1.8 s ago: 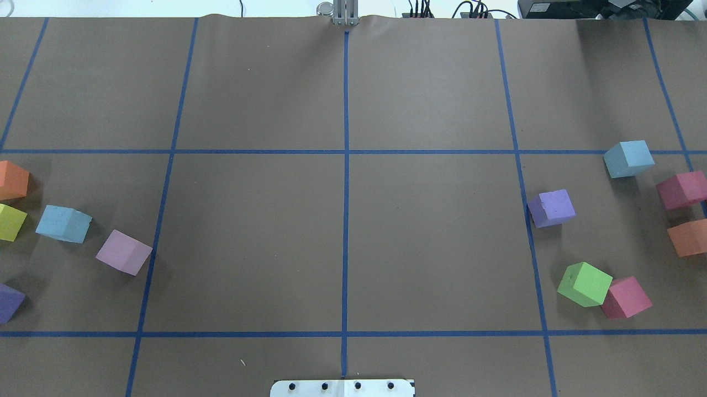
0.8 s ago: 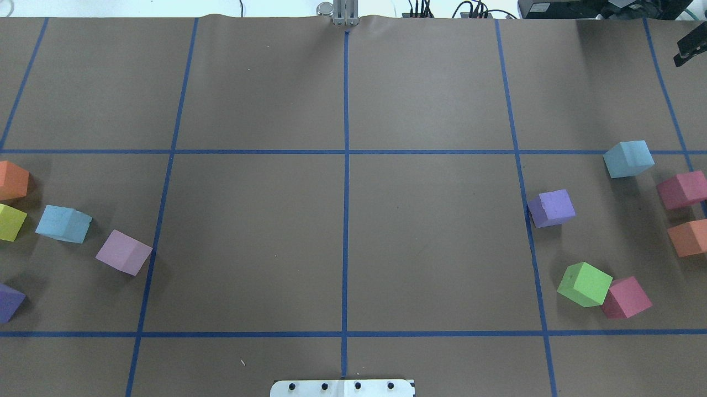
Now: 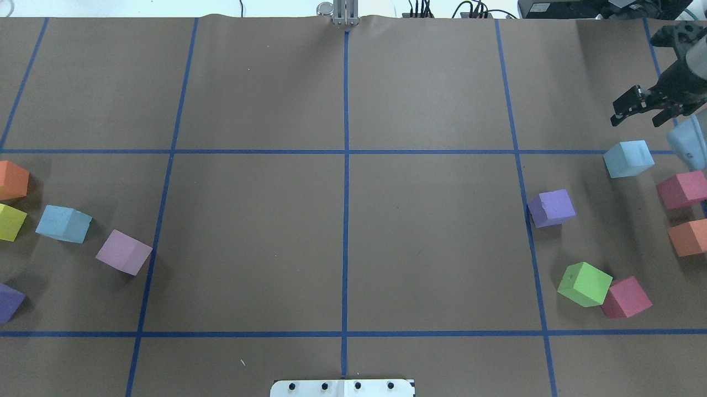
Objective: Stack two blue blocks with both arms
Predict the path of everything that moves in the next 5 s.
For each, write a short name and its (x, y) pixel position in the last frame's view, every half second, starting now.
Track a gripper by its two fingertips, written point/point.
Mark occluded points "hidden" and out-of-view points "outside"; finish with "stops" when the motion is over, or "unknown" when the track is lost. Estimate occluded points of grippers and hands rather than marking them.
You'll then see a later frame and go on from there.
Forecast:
light blue block: (629, 159) (629, 159) (629, 159) (629, 159) (629, 159) (629, 159) (629, 159) (629, 159) (627, 160) (613, 147) (590, 126)
robot's left gripper: outside outside outside/(5, 150) outside/(7, 150) outside/(8, 149) outside/(9, 149) outside/(9, 149) outside/(10, 149) outside/(10, 149) outside/(10, 149) outside/(34, 159)
robot's right gripper: (615, 122)/(654, 122) (603, 144)/(641, 143) (608, 148)/(646, 146) (619, 159)/(657, 156) (619, 160)/(656, 157) (616, 159)/(652, 155) (615, 160)/(649, 156) (615, 160)/(644, 158) (614, 160)/(639, 158) (607, 154)/(632, 152) (577, 123)/(602, 123)

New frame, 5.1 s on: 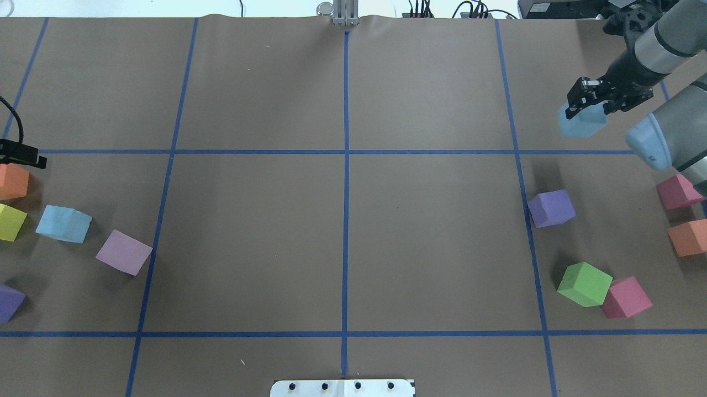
light blue block: (582, 119) (518, 145) (472, 184) (435, 215) (407, 228) (383, 227) (366, 223) (353, 218) (342, 214) stops
robot's left gripper: (0, 163)/(43, 163) (29, 179)/(71, 180) (41, 195)/(83, 198) (32, 208)/(73, 212) (36, 212)/(77, 217) (39, 215)/(80, 221) (42, 218)/(82, 223) (44, 220)/(83, 225) (48, 220)/(83, 225) (52, 221)/(80, 225) (56, 223)/(81, 226)
robot's right gripper: (567, 117)/(592, 119) (503, 138)/(530, 142) (458, 178)/(485, 183) (424, 211)/(451, 217) (393, 224)/(420, 229) (373, 226)/(398, 230) (346, 218)/(371, 222) (334, 215)/(359, 217) (329, 213)/(364, 216) (328, 208)/(370, 211) (370, 167)/(412, 170)

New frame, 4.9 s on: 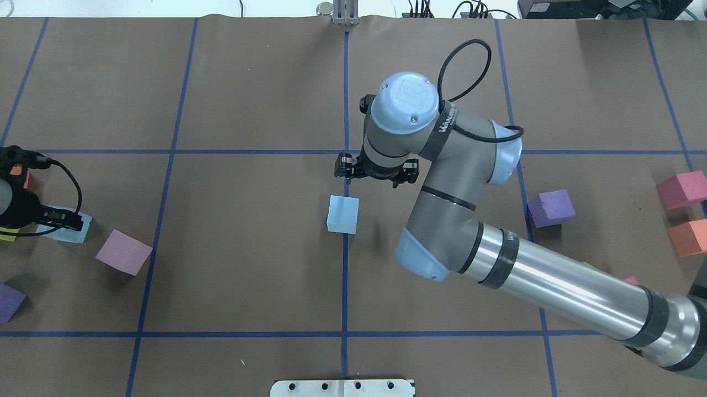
light blue block: (64, 224) (75, 228) (118, 197) (186, 177) (264, 173) (313, 180) (337, 174) (339, 187) (341, 197) (341, 201) (342, 202)
robot's left gripper: (54, 222)/(80, 225) (64, 226)/(88, 230) (95, 208)/(120, 209) (168, 159)/(198, 158) (254, 171)/(285, 167) (299, 178)/(328, 175) (324, 173)/(352, 170) (326, 184)/(353, 183) (327, 195)/(355, 194) (328, 198)/(357, 197) (325, 201)/(356, 201)
robot's right gripper: (352, 181)/(394, 184) (437, 135)/(479, 136) (564, 118)/(604, 112) (644, 115)/(684, 107) (704, 100)/outside outside stops

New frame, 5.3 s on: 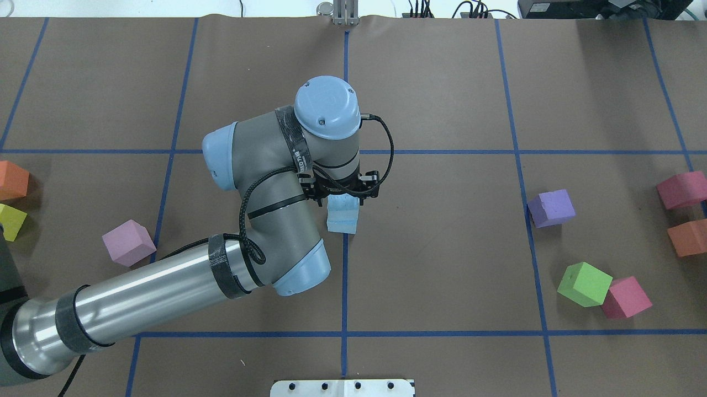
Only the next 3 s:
robot's left gripper: (322, 201)/(359, 200) (318, 198)/(363, 197) (234, 134)/(282, 134) (44, 71)/(88, 78) outside outside outside

